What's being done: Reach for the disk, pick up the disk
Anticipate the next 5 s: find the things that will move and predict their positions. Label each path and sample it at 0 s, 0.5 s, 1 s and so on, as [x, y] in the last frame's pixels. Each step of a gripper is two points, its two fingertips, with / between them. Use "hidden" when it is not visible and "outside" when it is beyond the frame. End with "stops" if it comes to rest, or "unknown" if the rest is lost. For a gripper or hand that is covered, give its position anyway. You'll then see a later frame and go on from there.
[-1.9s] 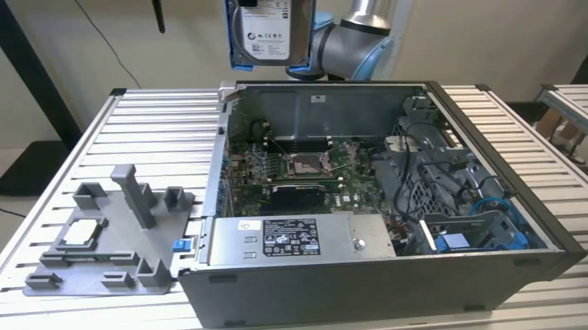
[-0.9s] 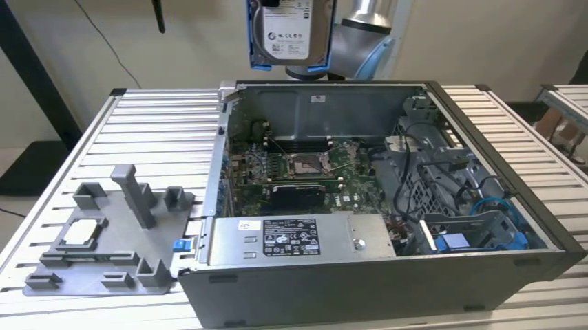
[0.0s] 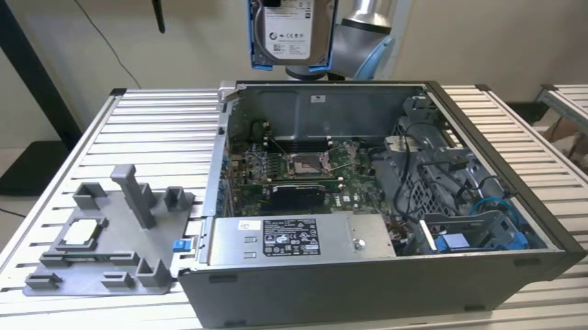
hard disk in blue caddy: [292, 20] [293, 20] [299, 21] [310, 21] [322, 22] [339, 22] [353, 23] [364, 23] [374, 23] [388, 23] [400, 23]
gripper: [296, 14]/[296, 14] [296, 14]/[296, 14] [300, 14]/[300, 14] [312, 15]/[312, 15] [326, 15]/[326, 15] [339, 16]/[339, 16] [352, 16]/[352, 16] [364, 16]/[364, 16] [375, 17]/[375, 17] [386, 17]/[386, 17] [396, 18]/[396, 18]

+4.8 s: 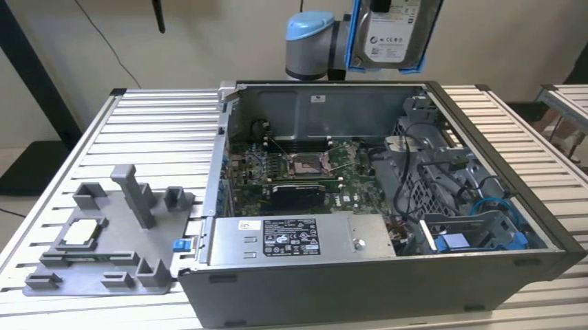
hard disk in blue caddy: [397, 23] [404, 23] [412, 23] [421, 23] [427, 24] [428, 24] [429, 24] [430, 24] [432, 26] [436, 28] [439, 30]
gripper: [392, 17]/[392, 17] [401, 18]/[401, 18] [408, 19]/[408, 19] [417, 19]/[417, 19] [424, 19]/[424, 19] [425, 19]/[425, 19] [425, 19]/[425, 19] [426, 20]/[426, 20] [428, 21]/[428, 21] [431, 24]/[431, 24] [434, 27]/[434, 27]

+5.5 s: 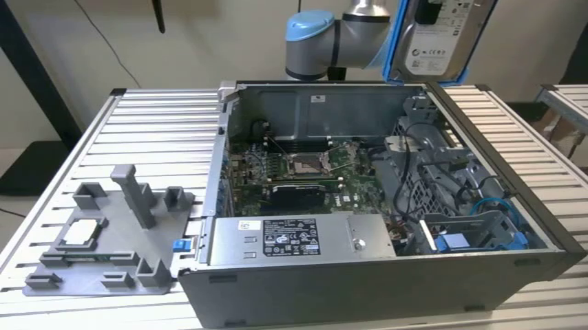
hard disk in blue caddy: [442, 32] [446, 35] [451, 38] [455, 42] [459, 45] [465, 49] [470, 53] [476, 57] [482, 62] [489, 68] [496, 74]
gripper: [437, 30]/[437, 30] [441, 33]/[441, 33] [445, 36]/[445, 36] [450, 40]/[450, 40] [455, 45]/[455, 45] [461, 51]/[461, 51] [467, 56]/[467, 56] [473, 61]/[473, 61] [479, 67]/[479, 67] [485, 72]/[485, 72] [491, 78]/[491, 78]

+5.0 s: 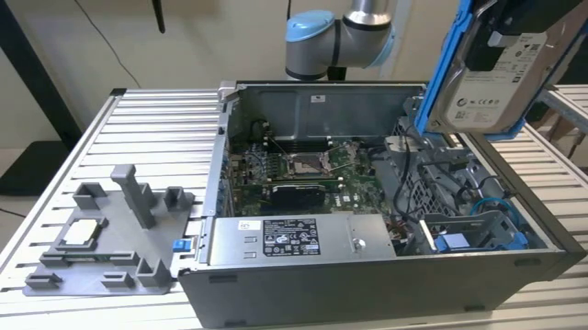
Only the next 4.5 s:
hard disk in blue caddy: [496, 74] [500, 82] [502, 89] [501, 97] [500, 105] [498, 113] [499, 121] [511, 133] [516, 144] [516, 153]
gripper: [491, 78]/[491, 78] [494, 87]/[494, 87] [494, 96]/[494, 96] [492, 104]/[492, 104] [490, 111]/[490, 111] [488, 117]/[488, 117] [489, 123]/[489, 123] [501, 134]/[501, 134] [506, 146]/[506, 146] [506, 153]/[506, 153]

